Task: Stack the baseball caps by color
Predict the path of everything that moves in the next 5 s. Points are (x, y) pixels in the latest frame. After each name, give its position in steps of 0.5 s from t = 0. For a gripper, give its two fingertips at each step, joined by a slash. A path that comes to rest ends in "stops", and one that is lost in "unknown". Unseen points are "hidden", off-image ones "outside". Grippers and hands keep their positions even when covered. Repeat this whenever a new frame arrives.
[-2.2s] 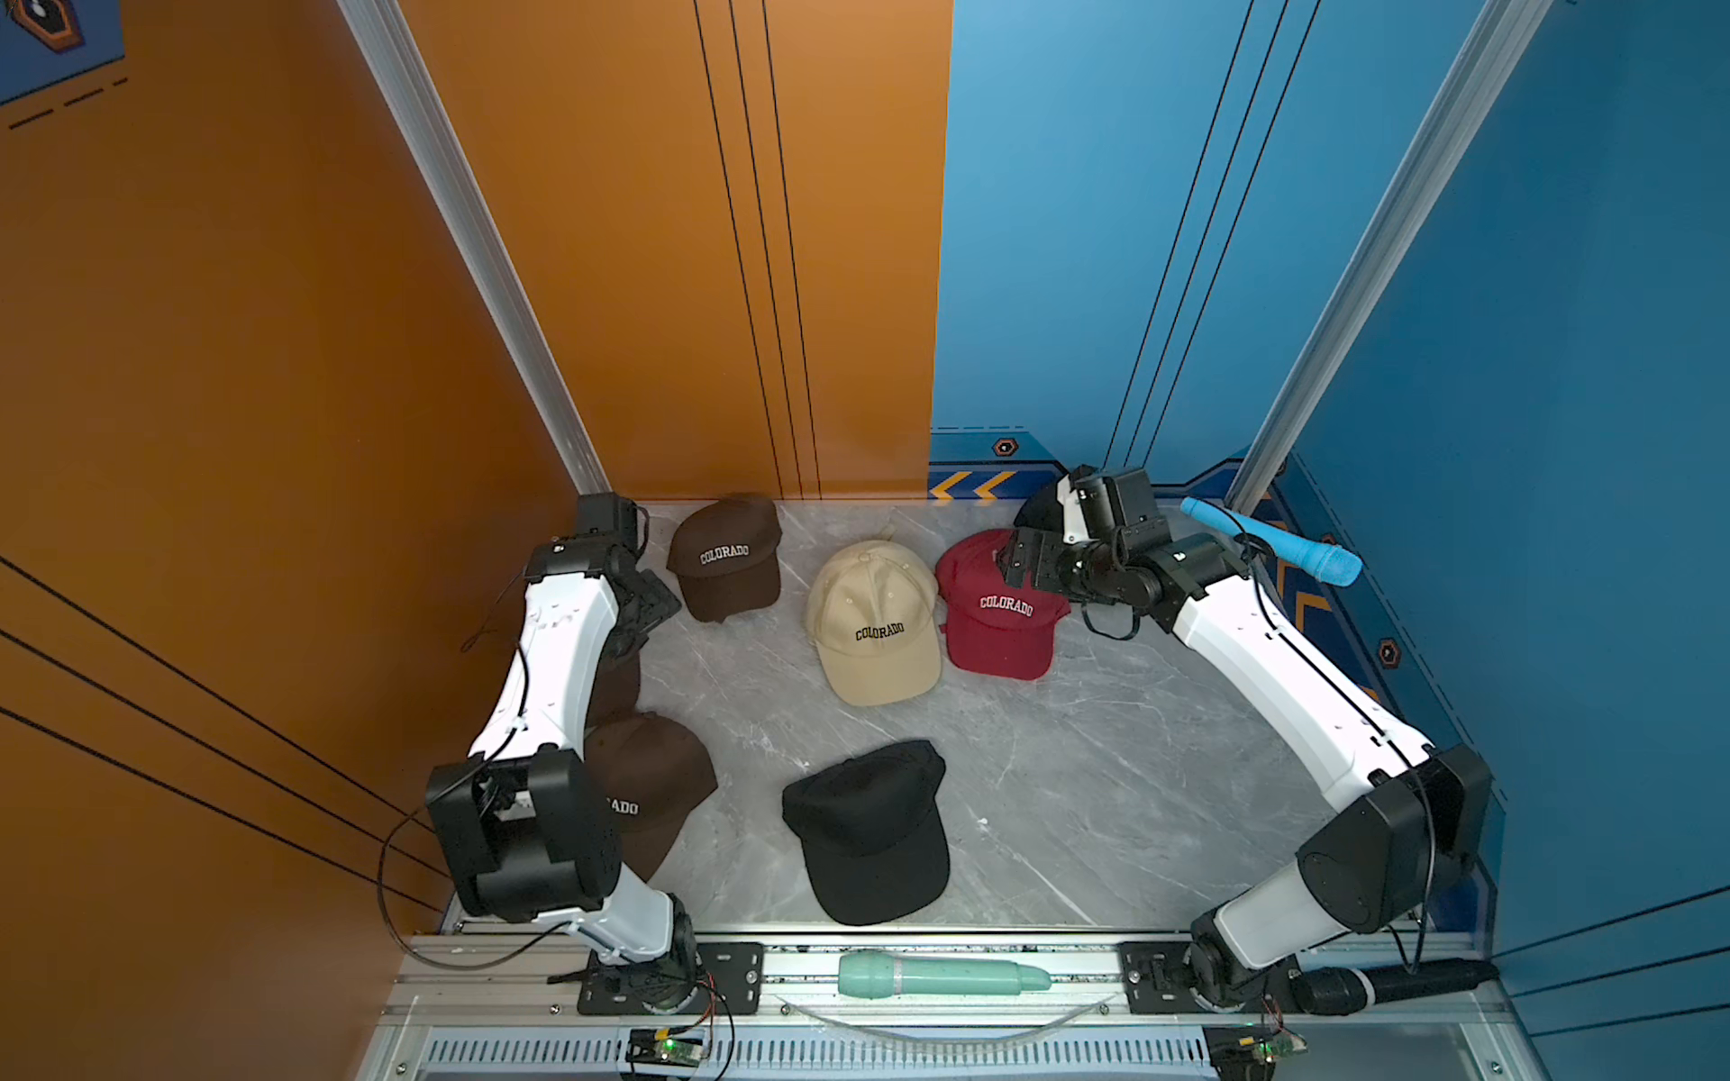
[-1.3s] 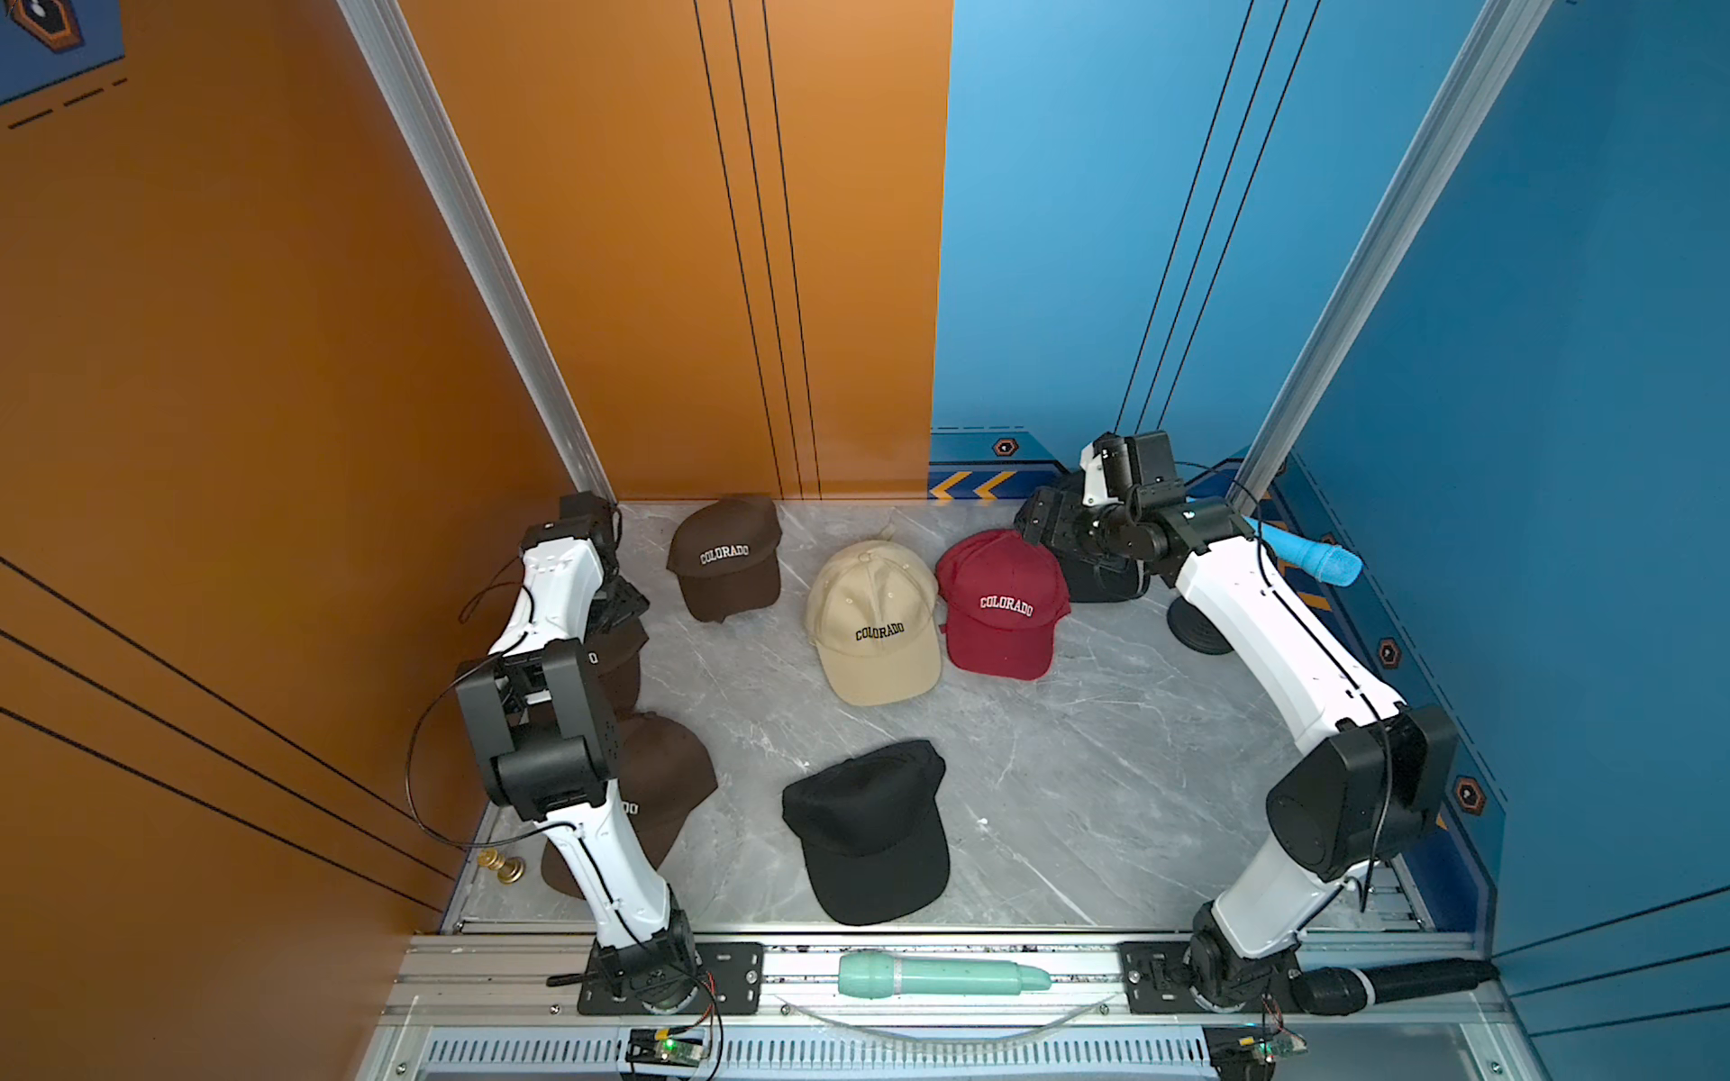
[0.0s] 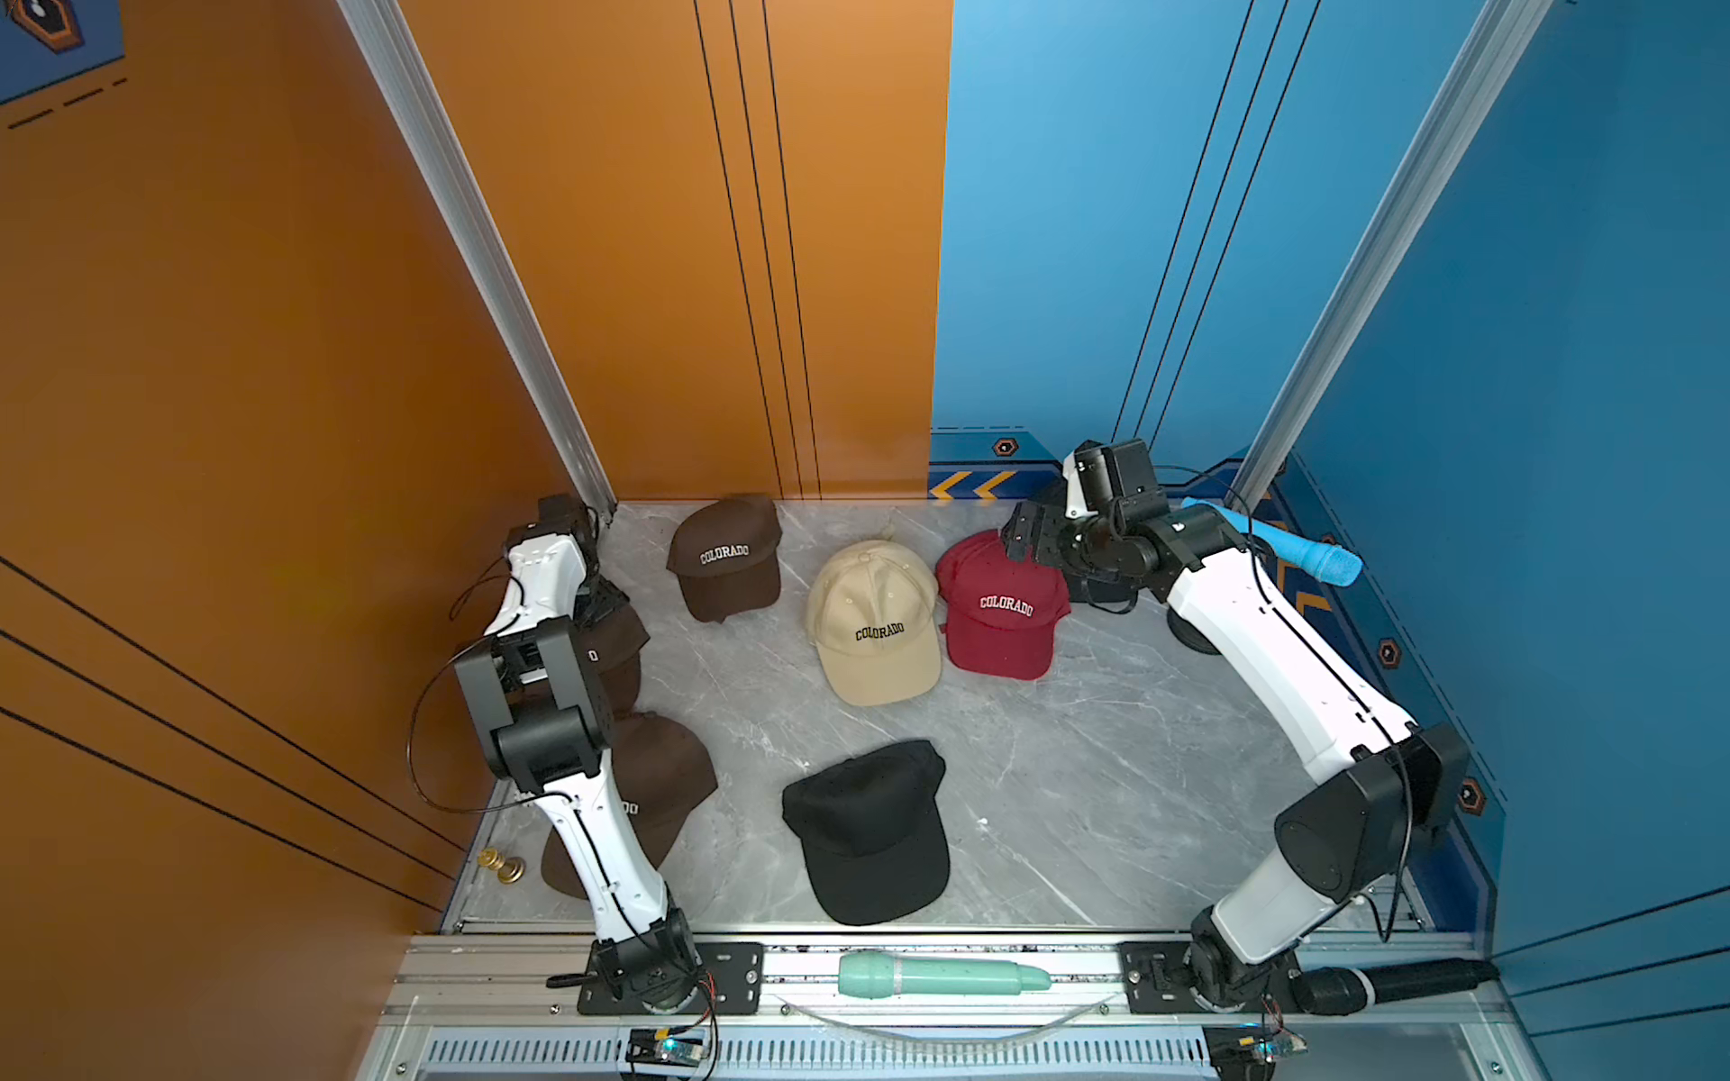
brown Colorado cap: (592, 665) (592, 665) (592, 665) (592, 665) (593, 664) (596, 662) (597, 662) (599, 660) (623, 650) (666, 633) (711, 621)
robot's left gripper: (544, 659)/(598, 621) (578, 645)/(594, 634) (597, 645)/(606, 640) (544, 655)/(603, 620) (532, 672)/(592, 637) (543, 676)/(596, 644) (570, 669)/(585, 660) (583, 670)/(584, 670) (621, 649)/(622, 648) (659, 625)/(660, 625) (716, 616)/(717, 615)
robot's right gripper: (1004, 534)/(1069, 550) (1014, 536)/(1081, 552) (1025, 545)/(1092, 562) (1027, 552)/(1095, 569) (1027, 551)/(1095, 568) (1028, 548)/(1096, 566) (1034, 546)/(1103, 564) (1041, 541)/(1111, 560) (1052, 539)/(1122, 560) (1086, 554)/(1156, 579) (1112, 584)/(1182, 612)

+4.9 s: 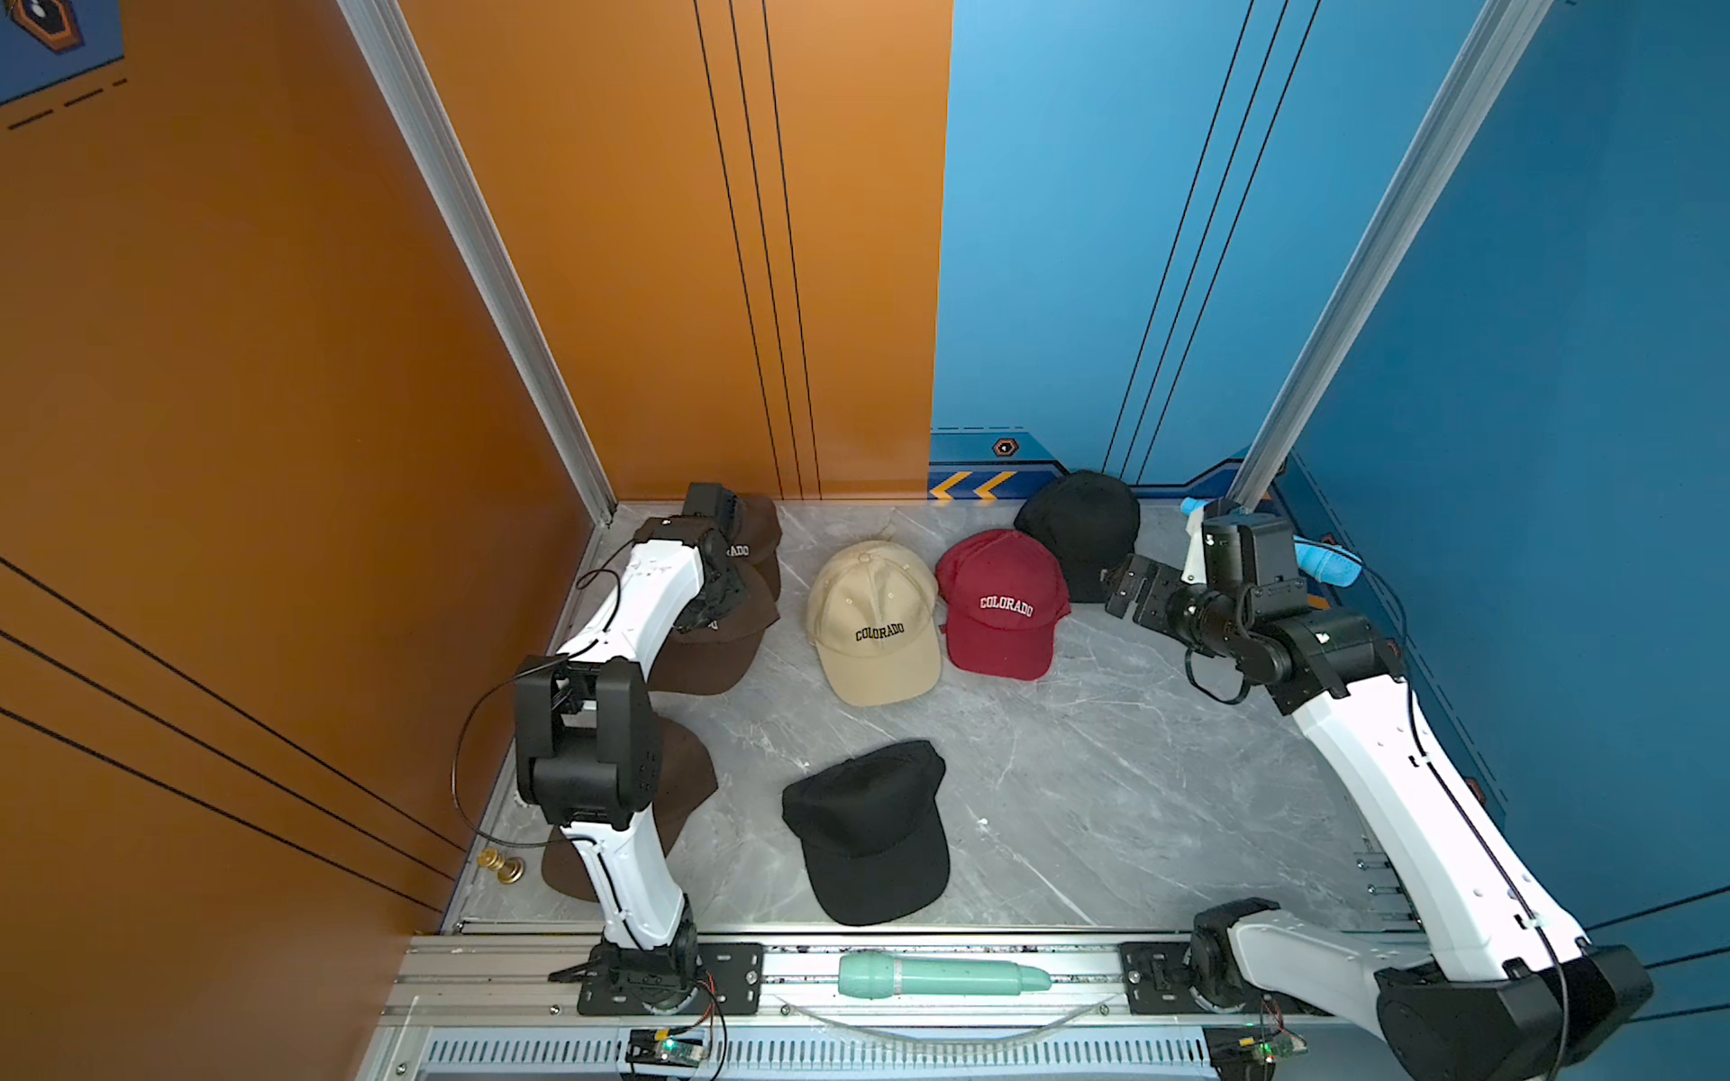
brown Colorado cap: (703, 619) (720, 639) (716, 652) stops
brown Colorado cap: (630, 803) (630, 803) (630, 803) (630, 803) (630, 803) (630, 803) (630, 804) (630, 805) (624, 805) (632, 778) (665, 700)
robot's left gripper: (707, 613)/(708, 613) (731, 628)/(732, 628) (715, 658)/(738, 647) (673, 636)/(739, 604) (587, 771)/(666, 731) (591, 792)/(664, 747) (600, 777)/(673, 741) (604, 770)/(669, 745) (615, 766)/(655, 752) (617, 742)/(632, 737) (642, 669)/(656, 663)
robot's right gripper: (1106, 579)/(1176, 607) (1135, 589)/(1204, 620) (1141, 600)/(1211, 632) (1115, 594)/(1181, 625) (1047, 597)/(1109, 617) (921, 620)/(968, 624) (892, 649)/(938, 643) (908, 642)/(957, 638) (918, 633)/(969, 630) (922, 631)/(972, 629) (936, 618)/(986, 618)

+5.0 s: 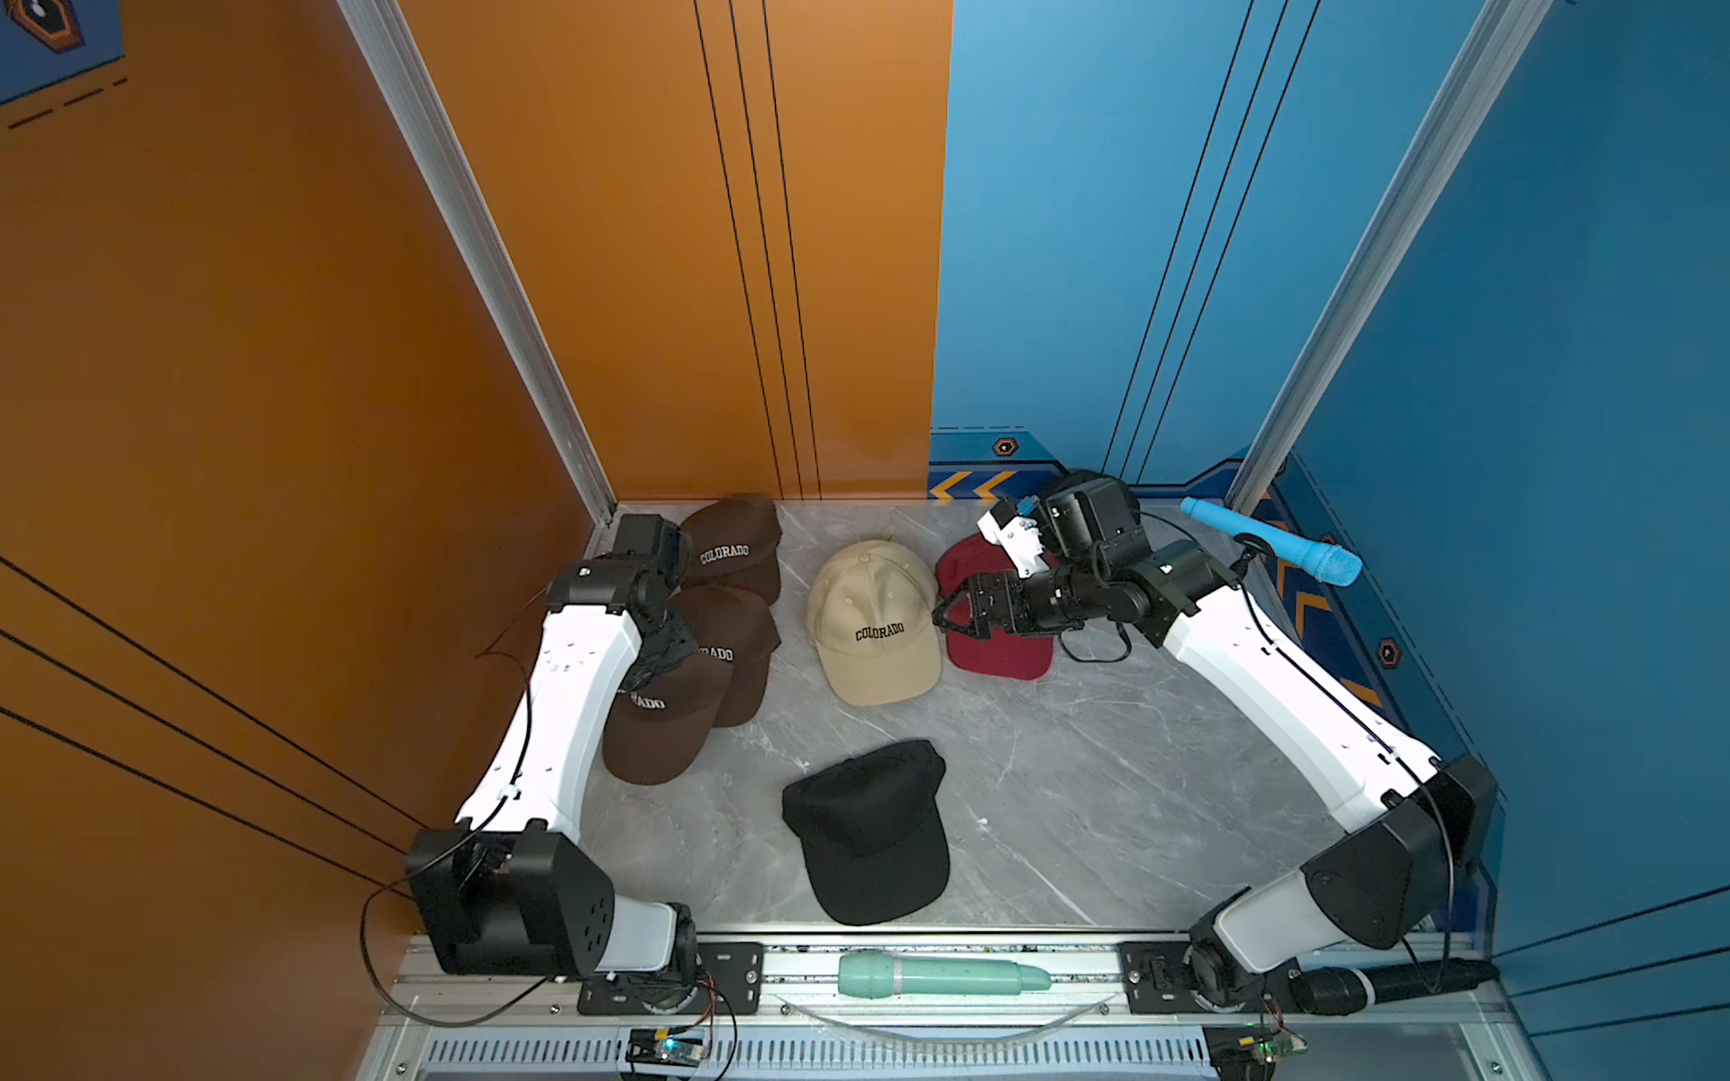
brown Colorado cap: (665, 700) (691, 637) (709, 618) (714, 639) (715, 655) (720, 661) (725, 668) stops
robot's left gripper: (642, 669)/(656, 663) (668, 600)/(681, 594) (693, 581)/(708, 573) (685, 596)/(719, 577) (690, 606)/(710, 595) (702, 608)/(705, 606) (698, 604)/(703, 600) (704, 610)/(709, 605) (704, 616)/(726, 596) stops
robot's right gripper: (936, 618)/(986, 618) (970, 593)/(1020, 597) (994, 578)/(1044, 584) (1015, 566)/(1065, 576) (1015, 566)/(1064, 576) (1017, 576)/(1065, 587) (1021, 575)/(1068, 588) stops

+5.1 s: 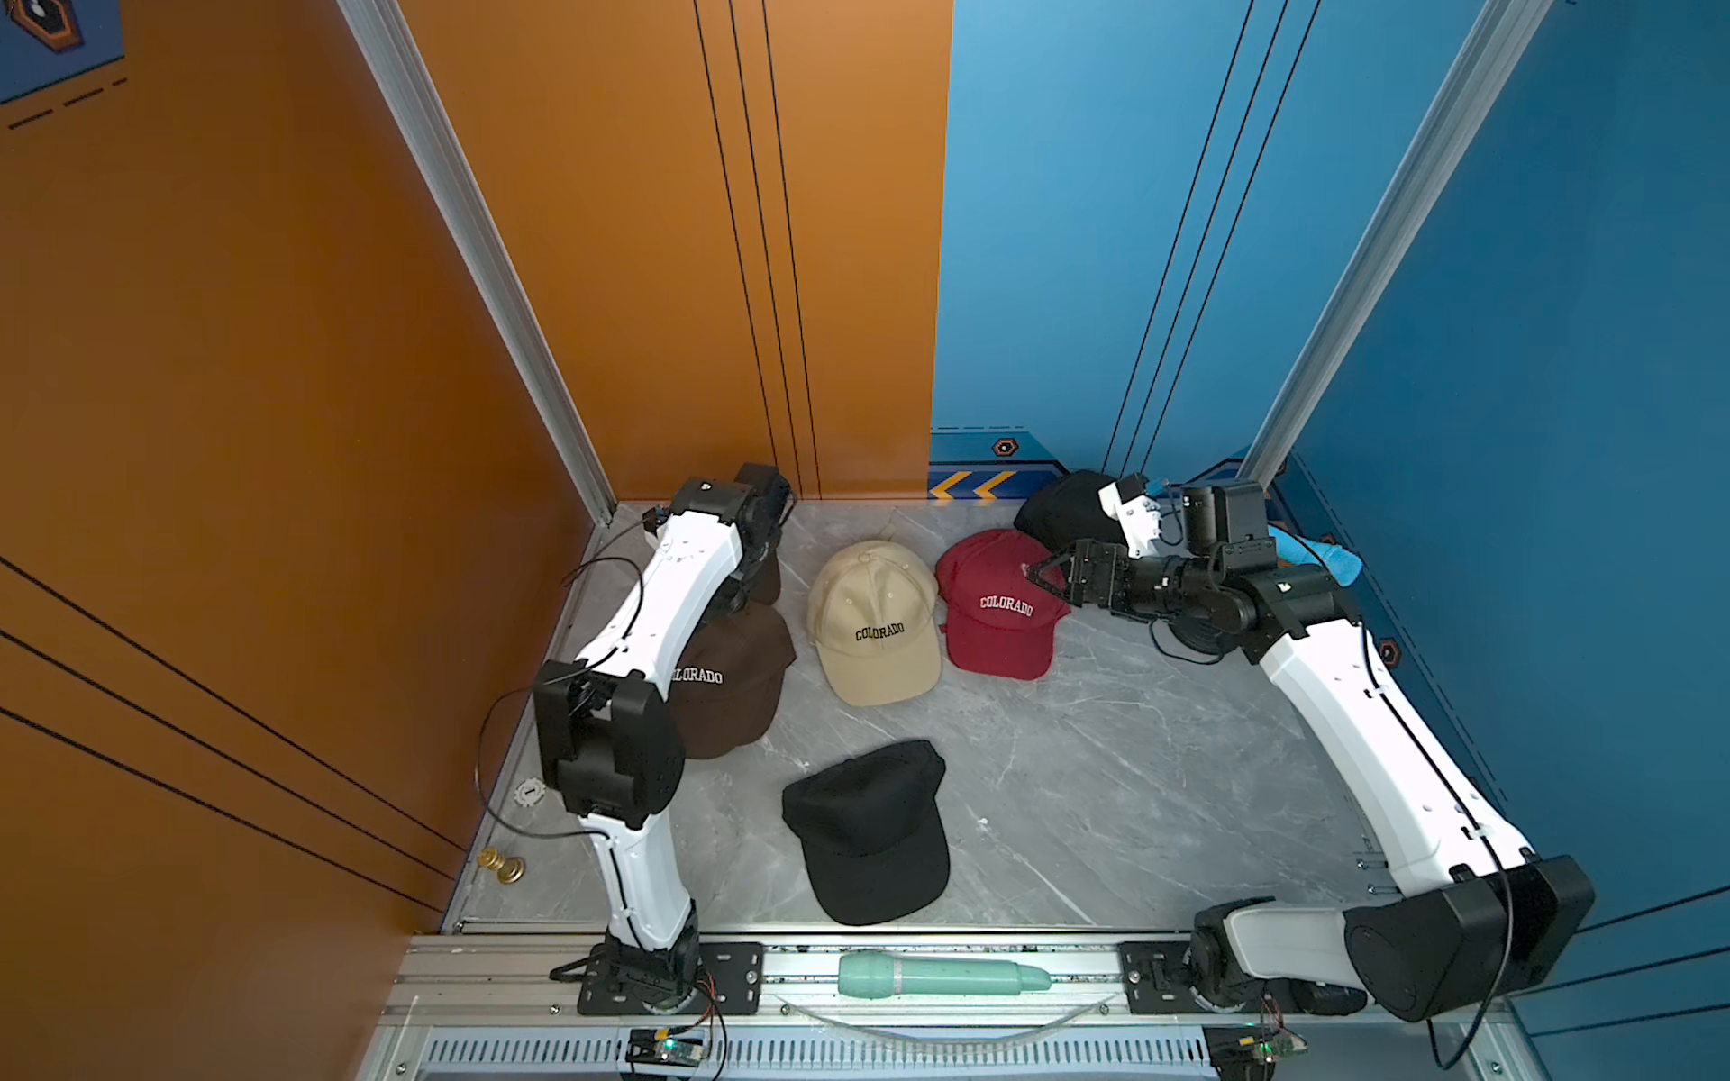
robot's left gripper: (678, 622)/(715, 593) (626, 735)/(661, 692) (658, 732)/(686, 691) (681, 798)/(700, 752) (684, 793)/(698, 750) (683, 766)/(694, 734) (686, 756)/(695, 733) (707, 740)/(710, 732) (715, 754)/(725, 730) (699, 764)/(721, 712) (660, 658)/(696, 602)
robot's right gripper: (1029, 573)/(1075, 588) (991, 588)/(1039, 598) (970, 595)/(1020, 599) (968, 598)/(1018, 602) (969, 601)/(1020, 603) (974, 607)/(1026, 608) (977, 609)/(1028, 609) (978, 611)/(1030, 612) (978, 612)/(1030, 611) (976, 611)/(1027, 611) (958, 588)/(1008, 590)

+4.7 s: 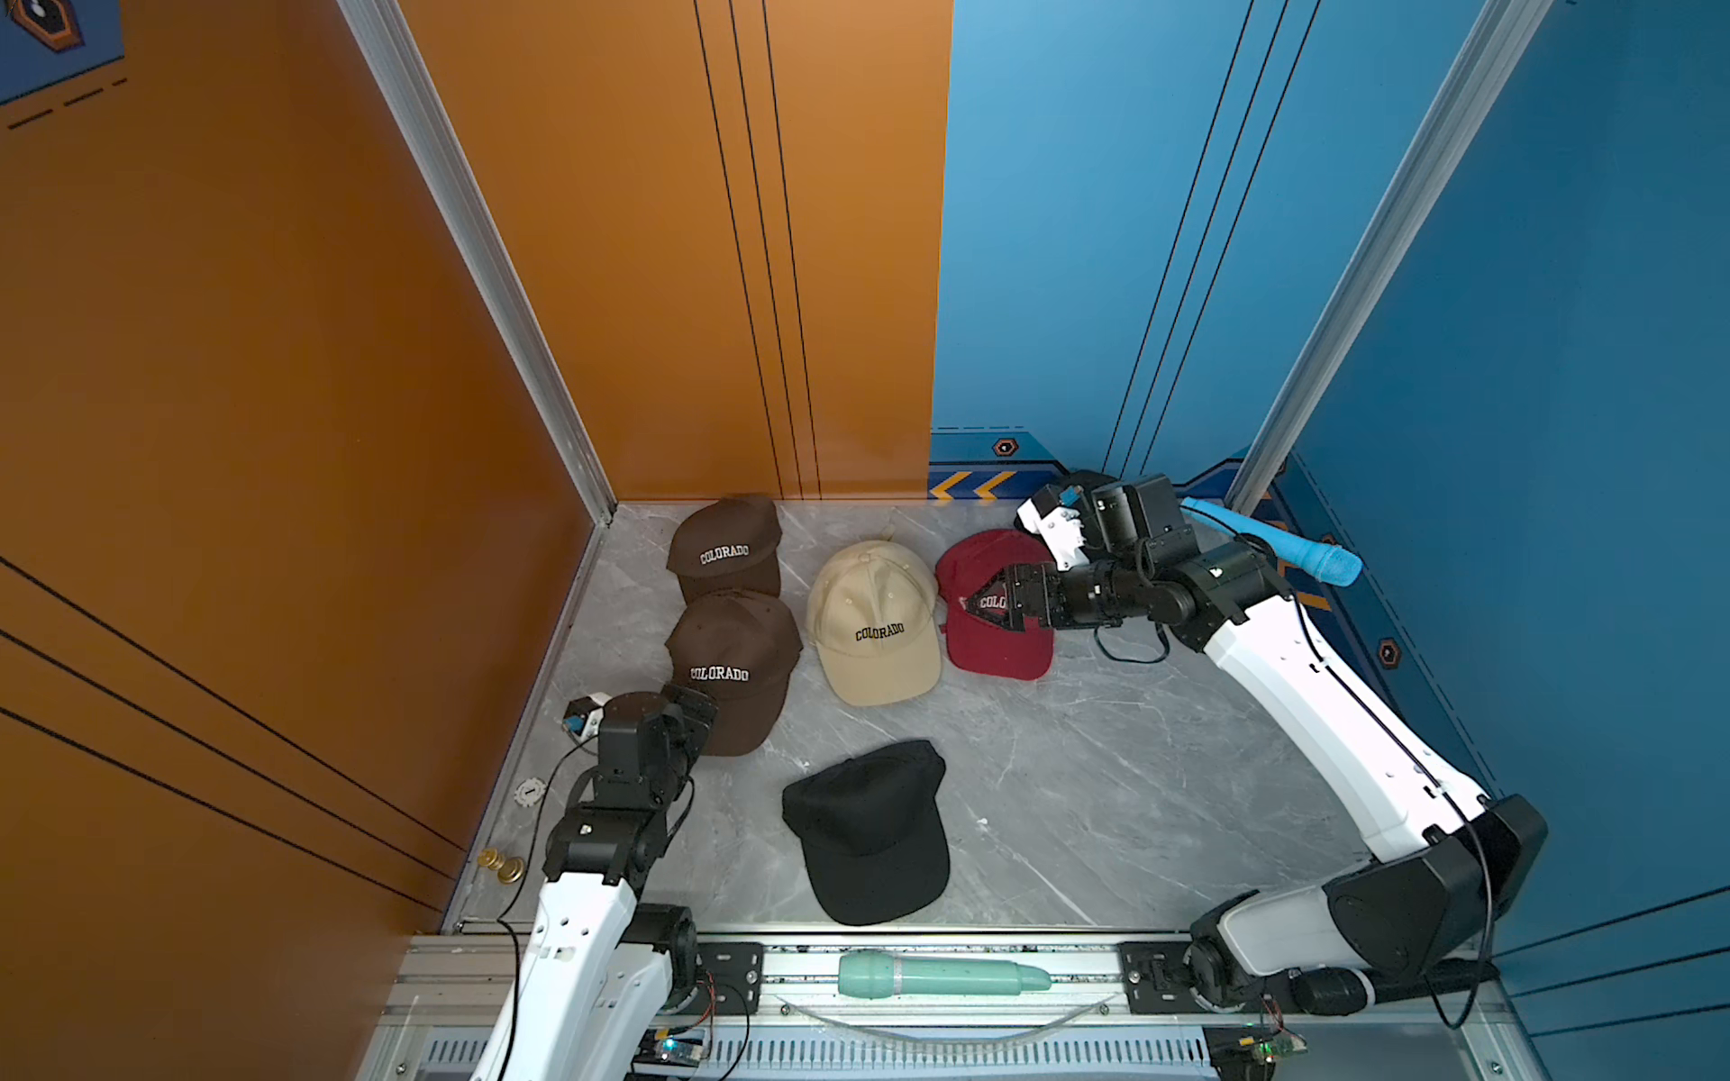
brown Colorado cap: (725, 557) (725, 557) (725, 557) (725, 557) (725, 557) (725, 553) (715, 541) (698, 535) stops
robot's left gripper: (677, 744)/(702, 688) (663, 605)/(703, 554) (680, 533)/(728, 497) (688, 540)/(734, 513) (688, 545)/(738, 516) (697, 548)/(746, 520) (706, 558)/(739, 539) (714, 552)/(715, 551) (710, 557)/(710, 556) (664, 526)/(706, 495) (651, 534)/(692, 497)
robot's right gripper: (969, 606)/(1020, 607) (957, 584)/(1007, 585) (951, 575)/(1002, 578) (947, 561)/(1000, 563) (931, 557)/(985, 558) (935, 560)/(991, 560) (940, 561)/(997, 563) stops

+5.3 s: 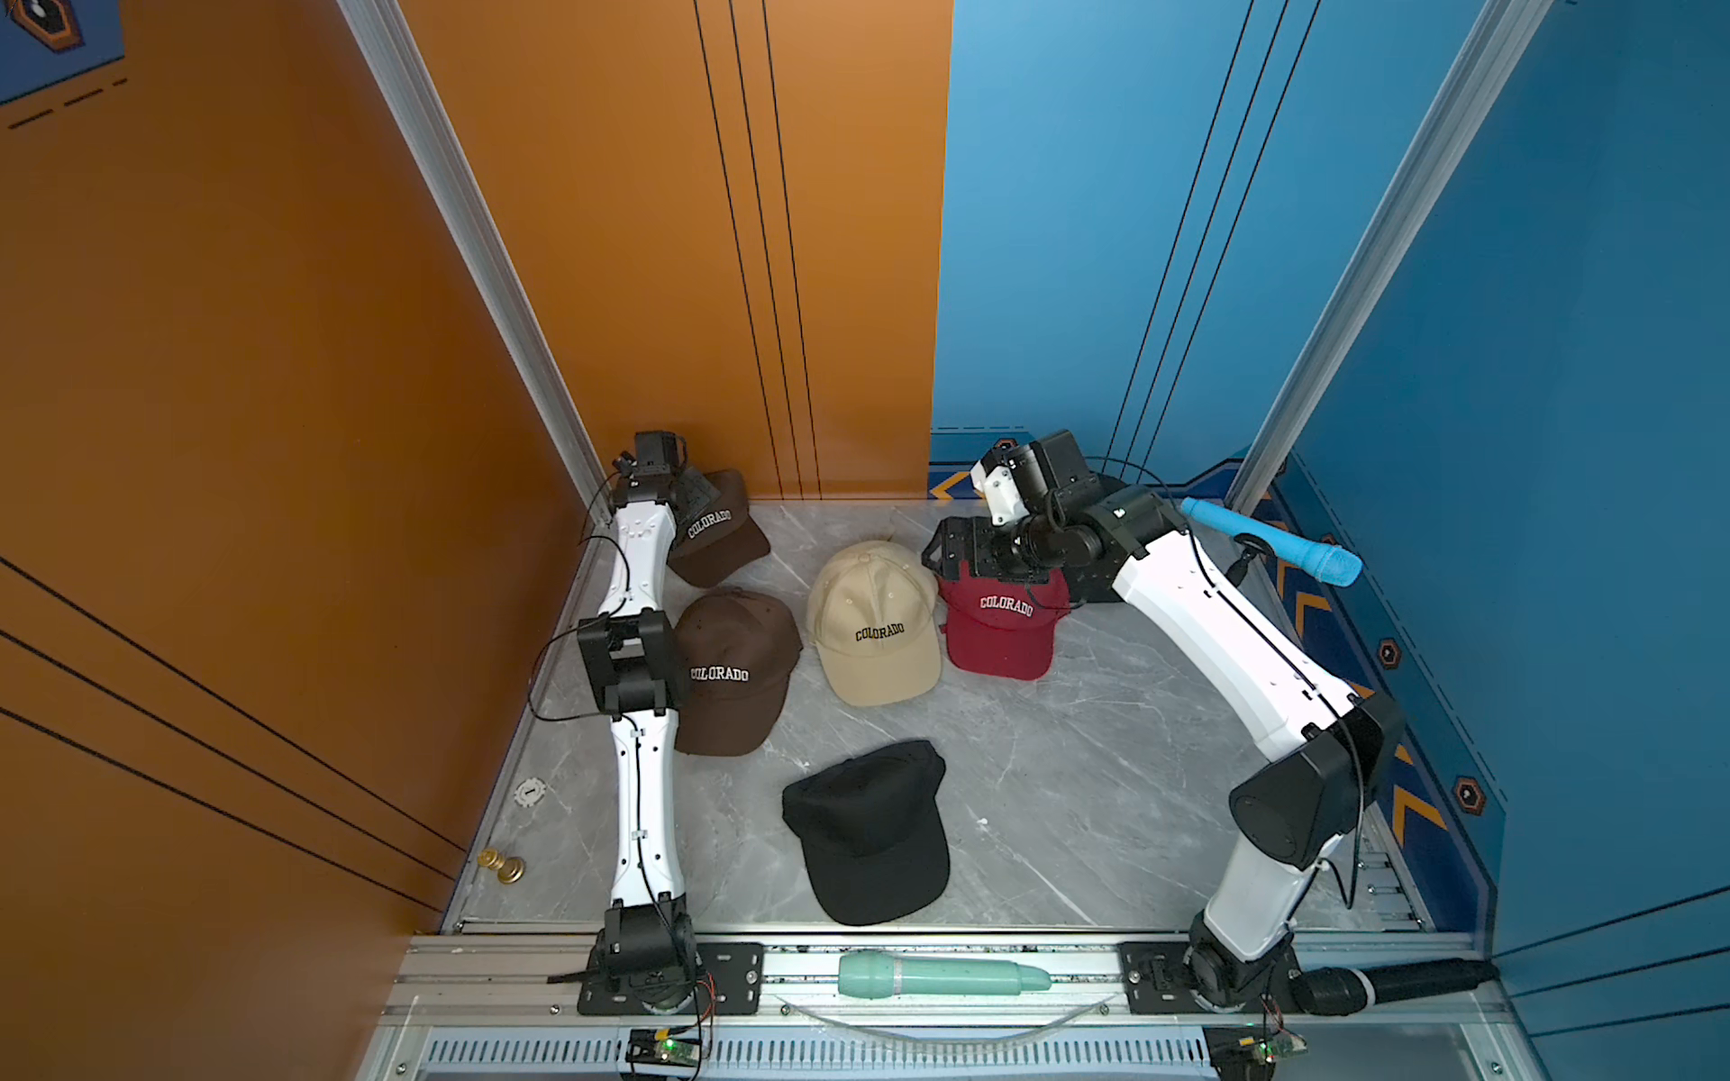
brown Colorado cap: (708, 527) (713, 527) (717, 527) (719, 512) (713, 505) (709, 538) (716, 601) (726, 643) (731, 665) (725, 667) (719, 676)
robot's left gripper: (666, 532)/(704, 494) (687, 520)/(707, 499) (706, 507)/(706, 506) (701, 490)/(702, 490) (688, 458)/(689, 457) (690, 494)/(691, 493) (691, 575)/(692, 574) (708, 614)/(709, 613) (714, 632)/(715, 632) (686, 647)/(714, 636) (688, 679)/(701, 673)
robot's right gripper: (925, 559)/(987, 564) (930, 565)/(994, 569) (946, 579)/(1013, 582) (955, 602)/(1021, 606) (962, 608)/(1026, 611) (961, 625)/(1023, 626) (953, 633)/(1011, 630) (954, 630)/(1011, 626) (961, 628)/(1018, 623) (958, 628)/(1016, 624) (946, 628)/(1002, 626)

